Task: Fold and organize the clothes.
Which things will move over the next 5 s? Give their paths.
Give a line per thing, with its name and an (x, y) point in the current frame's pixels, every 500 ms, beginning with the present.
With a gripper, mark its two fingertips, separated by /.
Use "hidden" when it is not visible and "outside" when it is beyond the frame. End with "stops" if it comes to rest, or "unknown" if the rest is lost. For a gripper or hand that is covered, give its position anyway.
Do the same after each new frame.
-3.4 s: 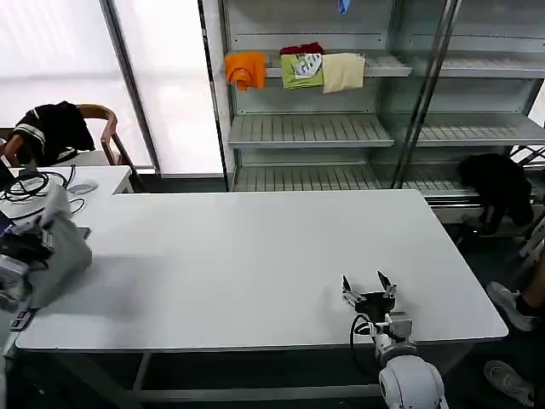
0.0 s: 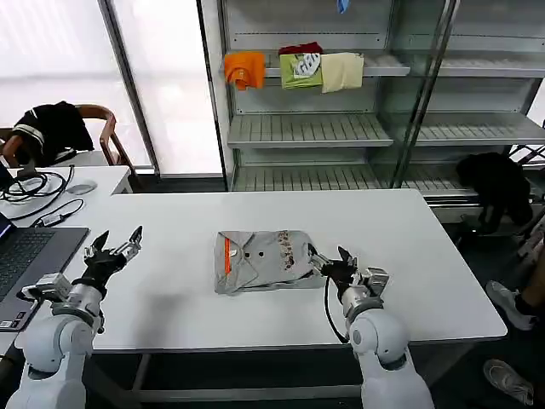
gray polo shirt: (267, 261) (267, 261) (267, 261) (267, 261) (267, 261) (272, 262) (289, 265) stops
robot's left gripper: (112, 231)/(140, 226) (107, 241)/(135, 235) (111, 246)/(139, 241) (111, 250)/(139, 245) (114, 253)/(142, 248) (116, 257)/(143, 252) (120, 257)/(148, 252) (120, 258)/(148, 253) (121, 261)/(149, 256) (118, 260)/(146, 255) (116, 259)/(144, 254)
robot's right gripper: (308, 241)/(335, 243) (316, 261)/(316, 261) (312, 261)/(312, 261) (301, 260)/(326, 260) (308, 256)/(308, 256) (307, 258)/(307, 258) (320, 264)/(346, 263) (330, 260)/(358, 255) (343, 264)/(371, 257) (377, 255)/(407, 249) (397, 249)/(428, 243)

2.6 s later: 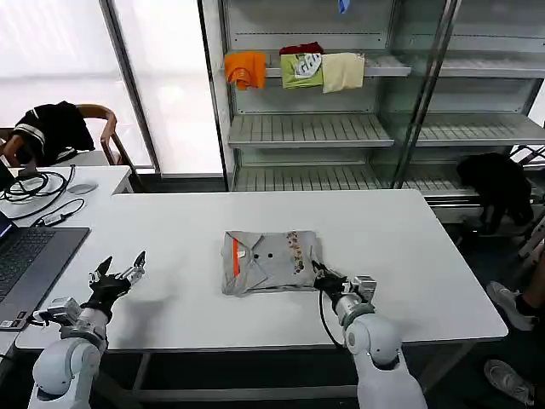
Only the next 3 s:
gray polo shirt: (273, 262) (293, 266) stops
robot's right gripper: (312, 259)/(312, 259) (320, 266)/(346, 264) (334, 261)/(362, 255) (347, 264)/(376, 256) (385, 253)/(416, 247) (397, 248)/(429, 243) (402, 240)/(434, 236)

